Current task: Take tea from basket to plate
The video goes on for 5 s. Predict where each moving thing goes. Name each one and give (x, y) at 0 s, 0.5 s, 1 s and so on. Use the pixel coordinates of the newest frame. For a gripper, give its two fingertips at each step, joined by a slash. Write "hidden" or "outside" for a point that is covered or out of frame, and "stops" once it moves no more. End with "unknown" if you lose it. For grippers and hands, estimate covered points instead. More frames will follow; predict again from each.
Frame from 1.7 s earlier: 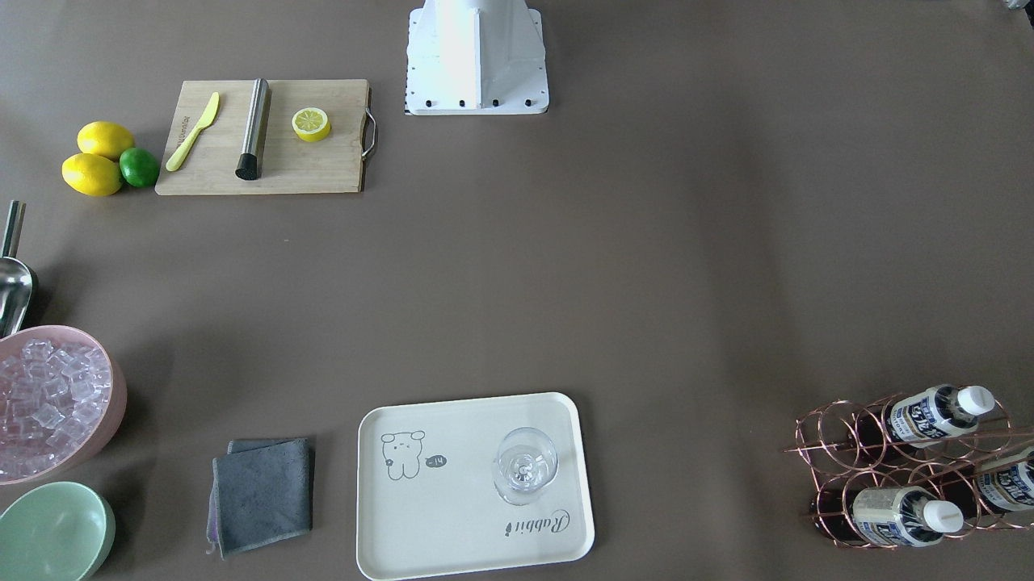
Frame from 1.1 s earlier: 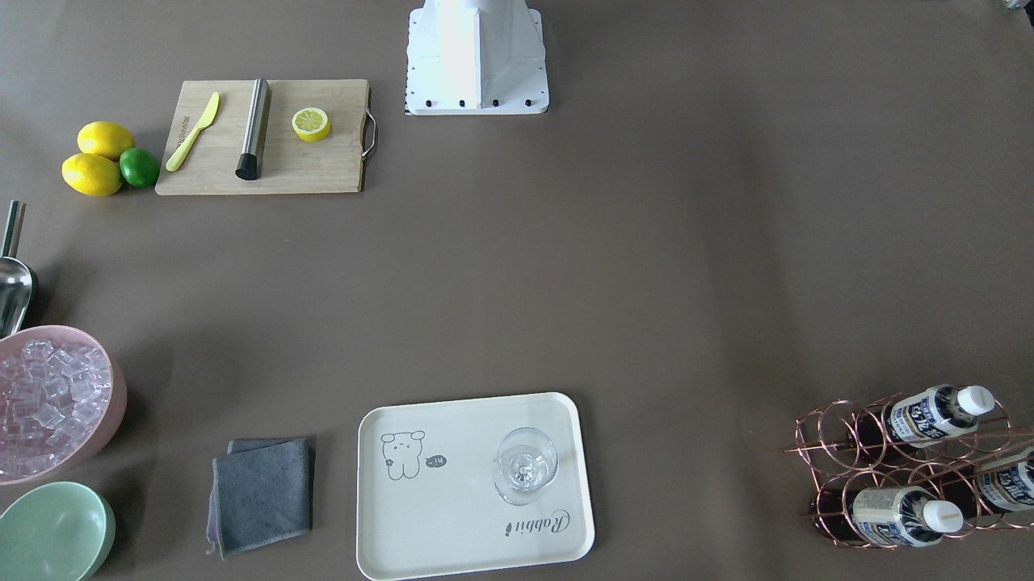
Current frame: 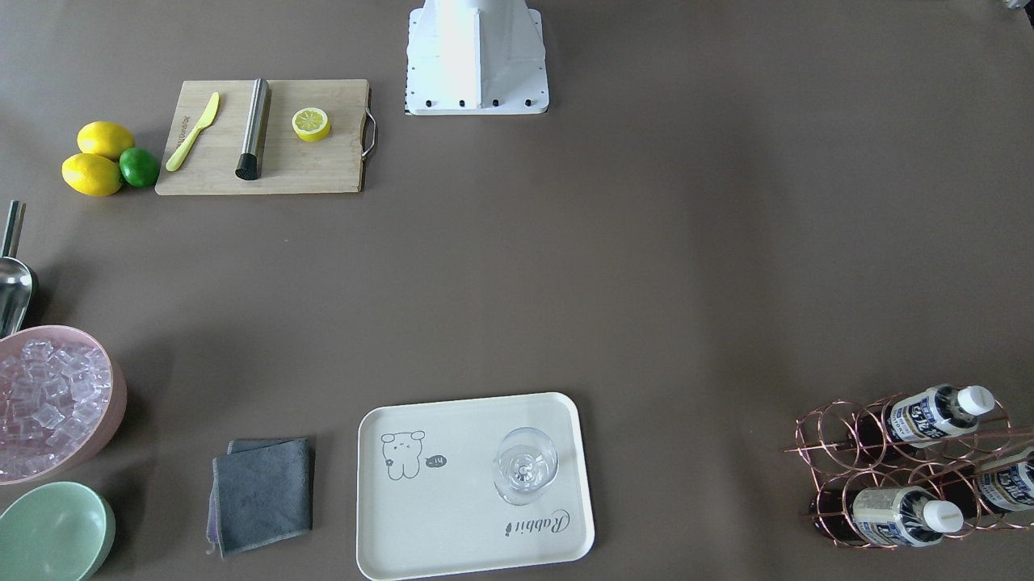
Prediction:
copper wire basket: (924, 468) (924, 468) (924, 468) (924, 468) (924, 468) (924, 468) (924, 468) (924, 468) (933, 453) (942, 439) (904, 397)
tea bottle with white cap: (887, 516) (887, 516) (887, 516) (887, 516) (887, 516) (887, 516) (887, 516) (887, 516) (896, 503) (905, 491) (872, 454)
tea bottle with white cap: (923, 418) (923, 418) (923, 418) (923, 418) (923, 418) (923, 418) (923, 418) (923, 418) (935, 408) (947, 398) (907, 354)
tea bottle with white cap: (1005, 484) (1005, 484) (1005, 484) (1005, 484) (1005, 484) (1005, 484) (1005, 484) (1005, 484) (1015, 475) (1025, 466) (992, 417)

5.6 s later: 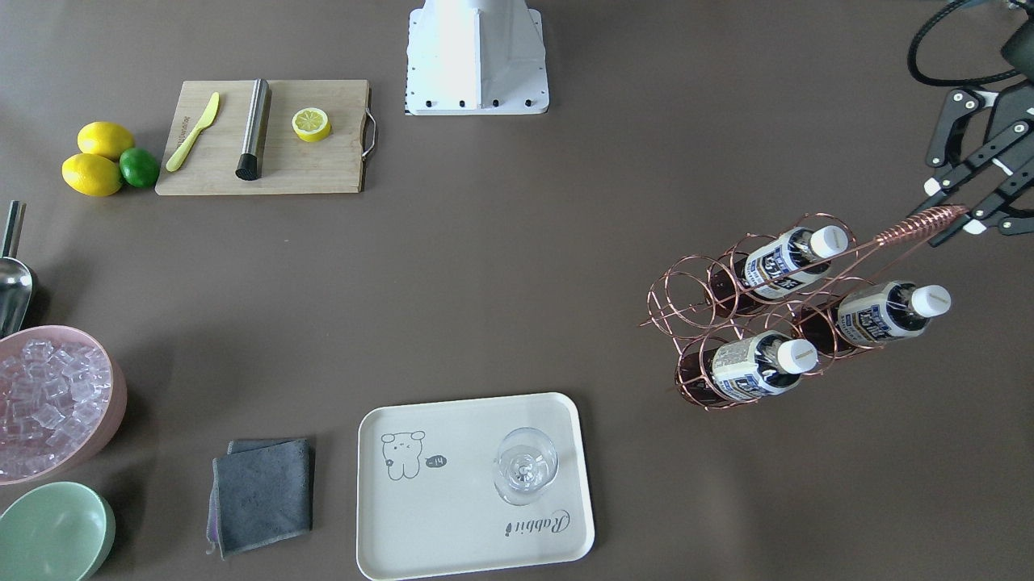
copper wire basket: (782, 308) (703, 287) (624, 266) (558, 246) (520, 228) (496, 215) (480, 205) stops
tea bottle with white cap: (745, 368) (658, 337) (570, 305) (498, 279) (458, 262) (434, 247) (418, 234) stops
tea bottle with white cap: (777, 268) (702, 250) (627, 233) (563, 216) (524, 200) (499, 187) (481, 176) stops
tea bottle with white cap: (872, 316) (788, 304) (703, 291) (631, 276) (588, 257) (561, 243) (543, 231) stops
right gripper: (914, 213)/(935, 242) (801, 187)/(815, 214) (688, 161)/(695, 187) (593, 139)/(595, 162) (538, 123)/(540, 144) (506, 112)/(509, 133) (486, 105)/(489, 126) stops

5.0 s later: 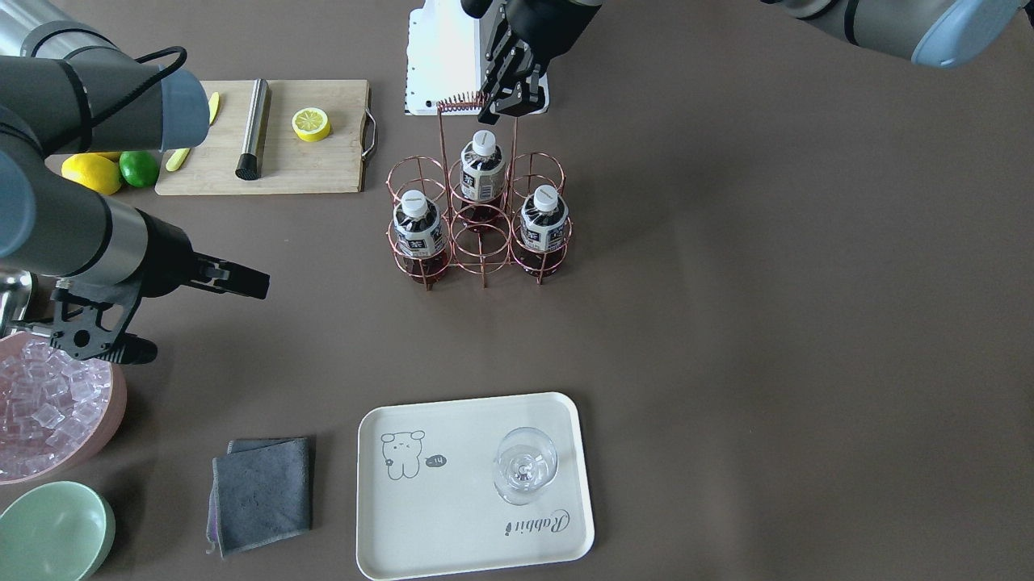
copper wire basket: (480, 203) (480, 203) (480, 203) (480, 203) (480, 203) (478, 204) (471, 202) (462, 197) (477, 199) (540, 222) (629, 255)
tea bottle with white cap: (418, 232) (418, 232) (418, 232) (418, 232) (418, 232) (416, 237) (411, 240) (403, 246) (382, 397) (381, 466) (390, 493)
tea bottle with white cap: (481, 174) (481, 174) (481, 174) (481, 174) (481, 174) (477, 175) (472, 175) (467, 174) (482, 176) (546, 193) (636, 220)
tea bottle with white cap: (543, 229) (543, 229) (543, 229) (543, 229) (543, 229) (543, 228) (536, 226) (526, 224) (547, 229) (621, 247) (719, 273)
left gripper: (263, 297)/(268, 278) (342, 264)/(348, 244) (421, 230)/(427, 211) (451, 214)/(457, 195) (446, 211)/(452, 193) (437, 209)/(443, 191) (420, 200)/(427, 180) (398, 192)/(408, 167) (371, 374)/(379, 349) (378, 443)/(384, 418) (400, 456)/(405, 432)
right gripper: (485, 100)/(486, 121) (485, 100)/(486, 121) (485, 100)/(486, 121) (485, 100)/(486, 121) (485, 100)/(486, 121) (485, 99)/(486, 120) (485, 95)/(487, 117) (485, 90)/(488, 113) (507, 85)/(509, 109) (595, 98)/(599, 125) (706, 118)/(713, 147)

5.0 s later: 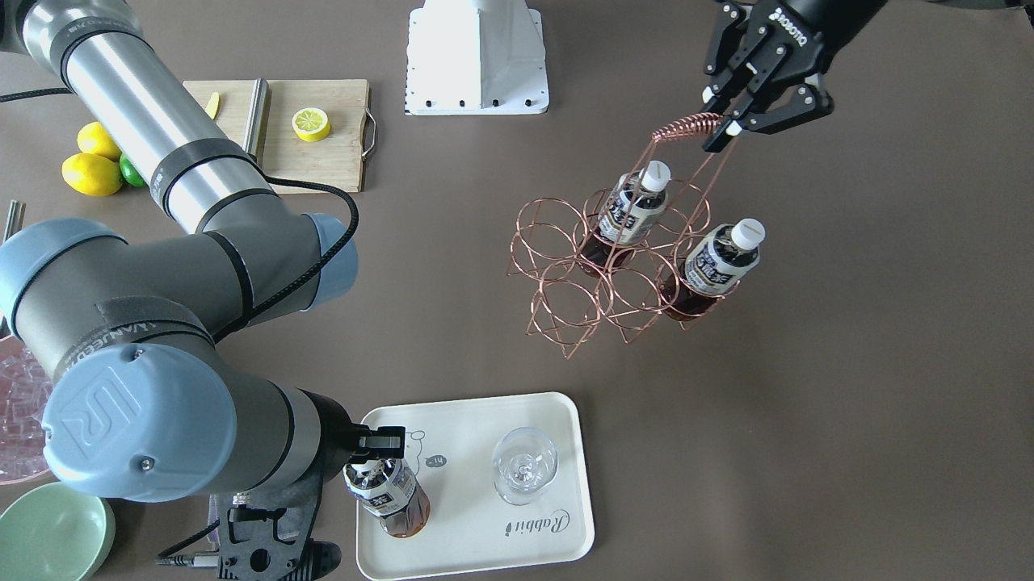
copper wire basket: (620, 252) (746, 301) (871, 350) (954, 396) (947, 433) (939, 456) (929, 461) (918, 457) stops
tea bottle with white cap: (389, 494) (400, 485) (411, 476) (418, 470) stops
tea bottle with white cap: (627, 216) (752, 264) (876, 311) (960, 357) (958, 397) (951, 421) (939, 425) (923, 417) stops
tea bottle with white cap: (711, 270) (830, 321) (949, 372) (1030, 423) (1026, 474) (1022, 502) (1016, 502) (1001, 487) stops
left gripper: (399, 457)/(404, 432) (414, 445)/(418, 422) (429, 434)/(433, 411) (441, 424)/(444, 401) (446, 419)/(447, 394) (431, 402)/(431, 376) (389, 370)/(389, 344) (262, 317)/(265, 291) (146, 248)/(147, 221) (78, 221)/(78, 194) outside

